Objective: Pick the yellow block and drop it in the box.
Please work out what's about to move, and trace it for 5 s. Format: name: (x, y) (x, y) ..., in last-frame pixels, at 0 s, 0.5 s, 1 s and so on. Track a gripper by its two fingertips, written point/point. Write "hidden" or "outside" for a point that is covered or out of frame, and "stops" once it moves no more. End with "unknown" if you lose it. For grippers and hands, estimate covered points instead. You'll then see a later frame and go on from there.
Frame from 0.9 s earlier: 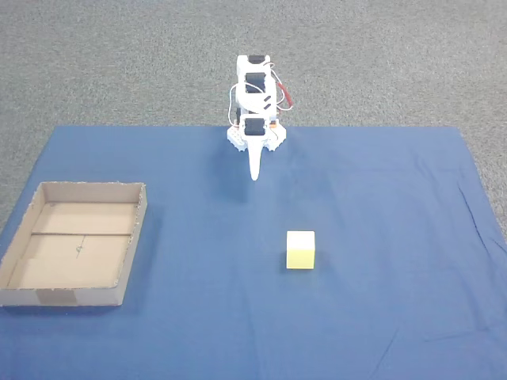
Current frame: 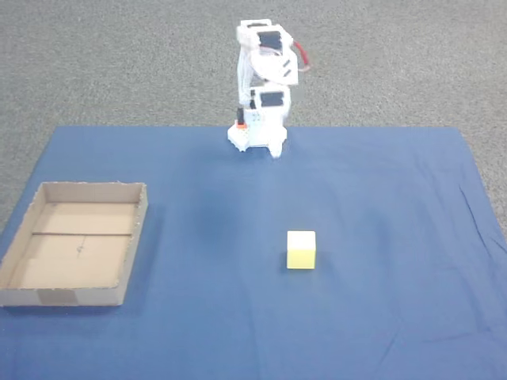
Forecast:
yellow block: (300, 250) (300, 250) (300, 250) (267, 173) (164, 105) (82, 187) (53, 242) (48, 250) stops
white robot gripper: (276, 157)/(274, 154) (306, 248)/(300, 233) (301, 258)/(299, 245) (267, 179)/(267, 171) (155, 102)/(174, 103) (70, 187)/(93, 181) (94, 189)/(103, 186) (194, 180)/(196, 177) (259, 177)/(259, 174) (254, 179)/(254, 175) (254, 179)/(254, 175)

